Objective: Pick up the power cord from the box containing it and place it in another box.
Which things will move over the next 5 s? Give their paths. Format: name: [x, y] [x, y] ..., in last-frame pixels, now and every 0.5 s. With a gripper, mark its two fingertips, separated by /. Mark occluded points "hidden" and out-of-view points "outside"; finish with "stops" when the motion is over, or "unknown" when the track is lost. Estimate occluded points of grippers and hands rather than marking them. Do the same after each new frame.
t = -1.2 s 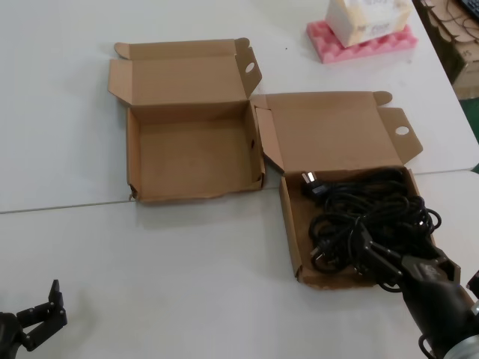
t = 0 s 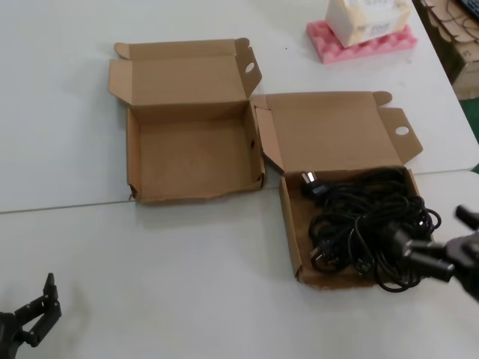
black bundled power cord: [364, 223] [364, 223] [364, 223] [364, 223] [364, 222] [360, 209] [339, 168] [249, 133] [201, 113] [235, 120] [220, 150]
robot's left gripper: [0, 265]/[75, 263] [17, 259]/[63, 258] [32, 255]/[50, 255] [37, 255]/[46, 255] stops
robot's right gripper: [395, 226]/[462, 208] [354, 267]/[414, 240] [358, 256]/[410, 235] [351, 250]/[388, 234] [352, 243]/[369, 235] [363, 224]/[369, 222] [339, 173]/[346, 170] [234, 157]/[239, 152] [201, 132]/[205, 127] [229, 136]/[234, 132] [200, 157]/[205, 152]

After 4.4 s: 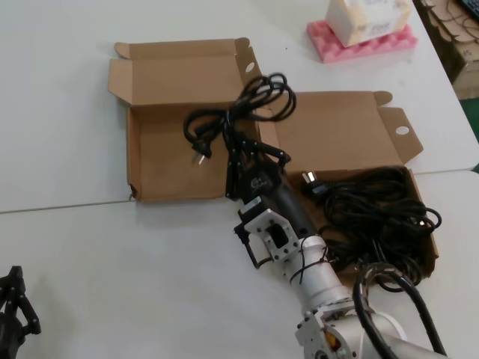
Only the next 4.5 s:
black bundled power cord: [238, 114] [223, 144] [208, 174] [205, 179] stops
robot's left gripper: [38, 255]/[45, 255] [38, 255]/[45, 255] [38, 255]/[45, 255] [38, 255]/[45, 255] [38, 255]/[45, 255] [35, 256]/[49, 256] [21, 260]/[62, 259] [7, 265]/[73, 264] outside/[81, 269] outside/[82, 271]
robot's right gripper: [230, 131]/[234, 127] [205, 153]/[209, 149] [196, 158]/[204, 150] [239, 107]/[268, 89] [281, 77]/[357, 40] [286, 109]/[373, 77] [299, 141]/[383, 121] [316, 173]/[393, 165] [338, 206]/[407, 209] [355, 226]/[420, 237]

